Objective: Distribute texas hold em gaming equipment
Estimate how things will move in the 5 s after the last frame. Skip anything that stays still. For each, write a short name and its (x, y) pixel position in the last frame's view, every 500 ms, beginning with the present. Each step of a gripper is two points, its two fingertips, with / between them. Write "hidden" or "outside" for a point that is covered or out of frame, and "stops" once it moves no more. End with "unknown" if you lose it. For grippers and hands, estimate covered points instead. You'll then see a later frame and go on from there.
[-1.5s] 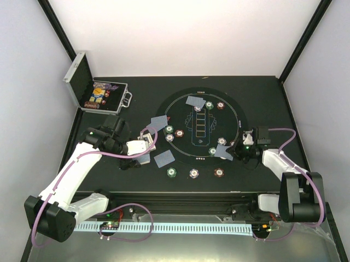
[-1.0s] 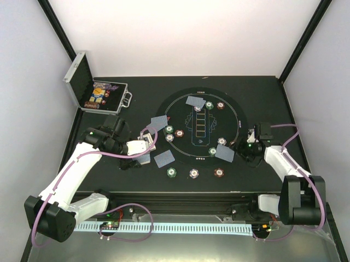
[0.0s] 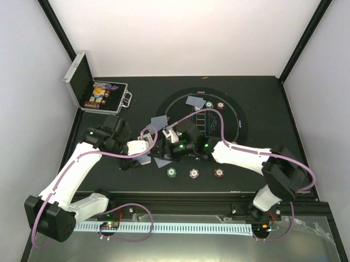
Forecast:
low hearts playing card: (142, 157) (146, 157) (150, 156) (156, 153) (168, 140) (180, 119) hidden hidden (184, 123) stops
right gripper: (151, 151)/(153, 156) (152, 151)/(153, 155) (152, 151)/(153, 154) (156, 149)/(156, 151) (168, 140)/(169, 142) (182, 126)/(183, 127) (184, 123)/(185, 125) (183, 123)/(185, 125) (184, 123)/(190, 128) (187, 101)/(191, 108) (176, 127)/(178, 133)

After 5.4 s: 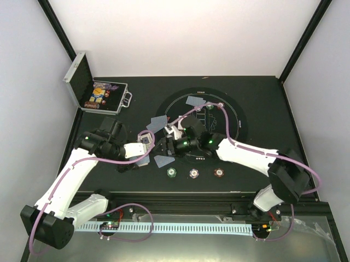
high hearts playing card: (140, 159) (140, 159) (140, 159) (141, 159) (142, 158) (142, 158) (143, 158) (149, 155) (164, 145) hidden hidden
right gripper: (153, 148)/(154, 153) (149, 152)/(151, 157) (146, 154)/(148, 159) (146, 155)/(147, 158) (147, 154)/(149, 157) (145, 156)/(146, 159) (147, 155)/(148, 157) (155, 152)/(155, 153) (170, 142)/(170, 143) (184, 135)/(185, 136) (192, 132)/(194, 134)

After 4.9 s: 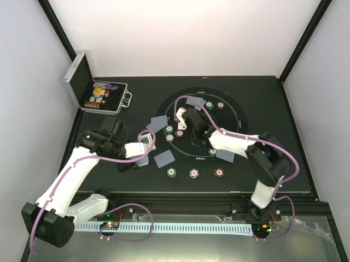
hearts playing card: (139, 159) (139, 159) (139, 159) (139, 159) (139, 158) (139, 158) (139, 158) (143, 158) (152, 154) (173, 127) hidden
right gripper: (193, 132)/(195, 133) (191, 134)/(193, 135) (190, 133)/(194, 136) (191, 119)/(194, 125) (173, 127)/(174, 134) (150, 150)/(152, 155) (145, 155)/(146, 160) (146, 156)/(147, 158) (152, 151)/(153, 153) (172, 133)/(173, 135) (191, 128)/(192, 130)

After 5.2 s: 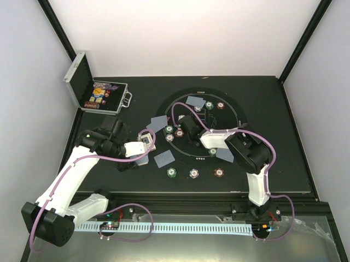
blue-backed playing card: (139, 158) (139, 158) (139, 157) (139, 157) (139, 157) (139, 157) (139, 157) (141, 157) (144, 156) (150, 153) (185, 131)
right gripper: (195, 135)/(197, 137) (193, 130)/(197, 134) (190, 118)/(196, 125) (186, 114)/(189, 122) (153, 146)/(155, 152) (147, 150)/(149, 156) (143, 155)/(144, 159) (144, 155)/(145, 157) (147, 153)/(148, 155) (152, 150)/(153, 152) (188, 129)/(188, 131)

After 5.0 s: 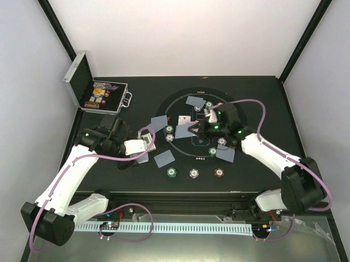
blue-backed playing card: (185, 130) (209, 127) stops
blue-backed playing card: (139, 157) (139, 157) (139, 157) (139, 157) (140, 156) (140, 156) (140, 155) (143, 154) (149, 152) (162, 143) (200, 124)
right gripper: (188, 129)/(189, 130) (214, 124)/(214, 126) (213, 122)/(214, 124) (205, 117)/(207, 123) (168, 136)/(170, 142) (143, 154)/(144, 160) (141, 156)/(142, 159) (148, 151)/(149, 153) (155, 148)/(155, 149) (169, 139)/(169, 140) (206, 120)/(207, 122)

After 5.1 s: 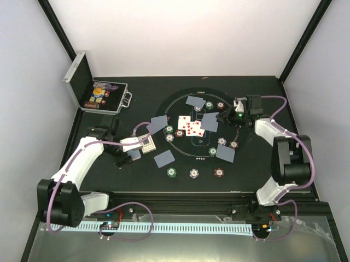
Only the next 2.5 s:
blue-backed playing card: (211, 118) (213, 124) (214, 126) stops
left gripper: (132, 162)/(127, 149) (128, 161)/(123, 149) (129, 159)/(124, 147) (131, 148)/(125, 138) (133, 130)/(125, 124) (133, 139)/(125, 132)
right gripper: (217, 116)/(217, 117) (220, 121)/(221, 123) (222, 119)/(225, 124) (233, 115)/(236, 125) (251, 114)/(249, 129) (251, 123)/(248, 135)

